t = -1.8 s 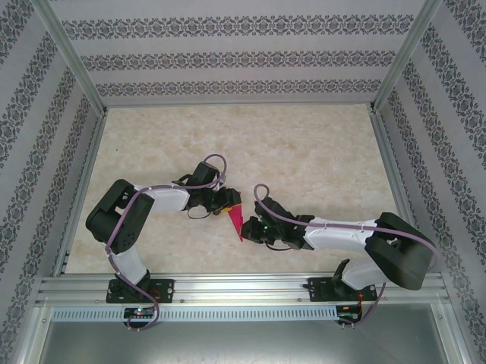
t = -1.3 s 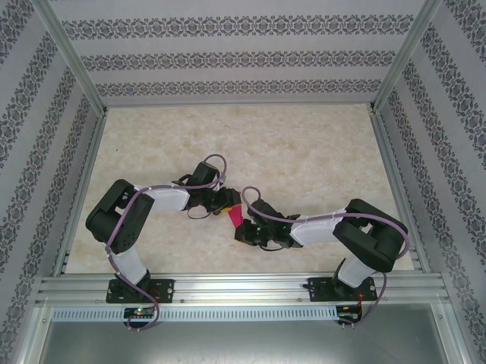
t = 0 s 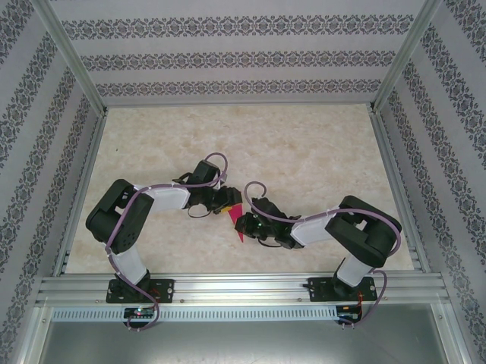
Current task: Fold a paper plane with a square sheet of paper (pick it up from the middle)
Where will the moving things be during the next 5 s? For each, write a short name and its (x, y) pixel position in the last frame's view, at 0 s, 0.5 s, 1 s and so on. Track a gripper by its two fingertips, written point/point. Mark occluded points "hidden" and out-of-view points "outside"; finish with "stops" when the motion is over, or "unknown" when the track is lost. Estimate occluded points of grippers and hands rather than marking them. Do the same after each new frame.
robot's left gripper: (231, 208)/(241, 202) (231, 194)/(242, 190) (232, 204)/(242, 201) (233, 204)/(243, 201) (232, 200)/(242, 197) (228, 191)/(237, 188) (223, 176)/(232, 172) (233, 195)/(239, 193) (231, 203)/(237, 201) stops
robot's right gripper: (236, 227)/(237, 227) (238, 227)/(238, 227) (237, 228)/(237, 228) (237, 228)/(237, 228) (237, 229)/(237, 229) (237, 229)/(237, 229) (237, 229)/(237, 229) (237, 228)/(237, 228) (239, 228)/(239, 228) (229, 216)/(229, 216) (229, 216)/(229, 216)

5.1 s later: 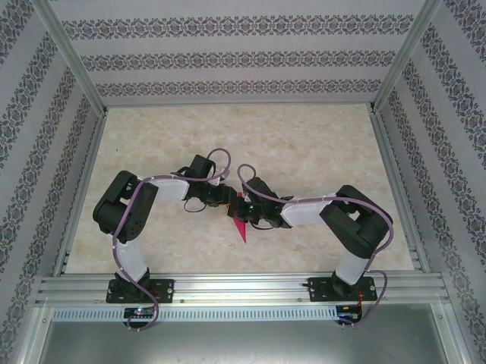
robot's left gripper: (231, 203)/(237, 201) (231, 202)/(237, 201) (231, 202)/(237, 201) (231, 202)/(237, 201) (231, 202)/(237, 201) (231, 202)/(237, 201) (231, 203)/(237, 201) (231, 202)/(237, 200) (232, 197)/(238, 196) (236, 219)/(240, 217) (235, 218)/(239, 217)
robot's right gripper: (228, 214)/(228, 214) (230, 216)/(231, 216) (236, 229)/(237, 230) (245, 243)/(246, 243) (235, 230)/(237, 230) (239, 241)/(241, 242) (243, 239)/(245, 240) (238, 234)/(239, 234) stops

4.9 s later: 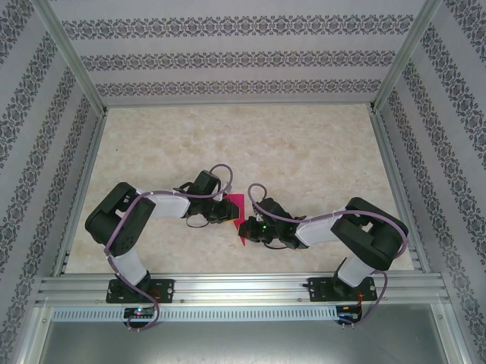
robot's left gripper: (235, 218)/(239, 217) (233, 209)/(238, 208) (228, 196)/(233, 194) (220, 188)/(226, 185) (207, 196)/(219, 192) (216, 202)/(231, 200) (225, 204)/(242, 203) (226, 206)/(236, 205) (219, 211)/(222, 211) (224, 205)/(241, 203) (226, 208)/(228, 208)
robot's right gripper: (239, 234)/(239, 234) (239, 234)/(239, 234) (239, 234)/(240, 234) (239, 233)/(239, 234) (238, 218)/(243, 219) (276, 211)/(287, 217) (278, 215)/(289, 222) (275, 218)/(287, 225) (253, 211)/(265, 215) (253, 212)/(265, 217) (244, 214)/(256, 218)

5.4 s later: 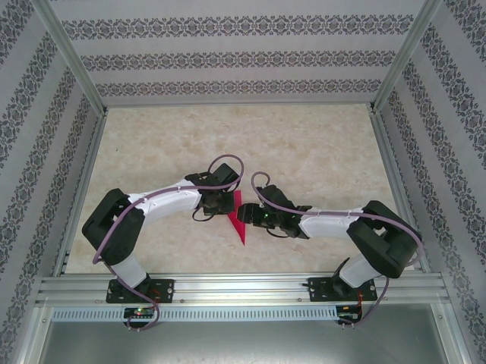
red paper plane: (236, 212) (235, 212) (235, 211) (235, 211) (236, 210) (244, 199) (246, 197) (243, 202) (241, 202) (241, 202) (243, 195)
robot's left gripper: (224, 209)/(226, 209) (223, 211)/(226, 211) (223, 211)/(225, 210) (222, 211)/(225, 211) (222, 210)/(225, 210) (209, 200)/(217, 199) (183, 202)/(192, 198) stops
robot's right gripper: (238, 215)/(250, 217) (231, 219)/(241, 221) (231, 222)/(238, 222) (233, 222)/(237, 222) (234, 222)/(235, 222) (243, 199)/(244, 199) (247, 205)/(248, 205) (243, 209)/(248, 209) (241, 210)/(249, 209) (241, 209)/(249, 209) (246, 204)/(251, 203)

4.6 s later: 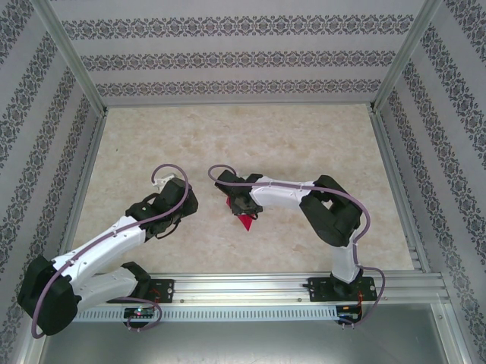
red paper plane: (241, 202) (244, 194) (245, 191) stops
robot's left gripper: (181, 204)/(191, 200) (180, 203)/(191, 198) (178, 201)/(190, 197) (173, 198)/(187, 192) (156, 196)/(184, 188) (128, 190)/(157, 180) (124, 183)/(152, 172) (128, 179)/(155, 172) (138, 169)/(165, 167) (145, 168)/(171, 168) (144, 166)/(171, 167)
robot's right gripper: (241, 209)/(249, 208) (245, 202)/(250, 202) (241, 200)/(250, 200) (241, 185)/(255, 186) (291, 159)/(320, 165) (318, 165)/(345, 167) (319, 169)/(345, 170) (324, 159)/(350, 163) stops

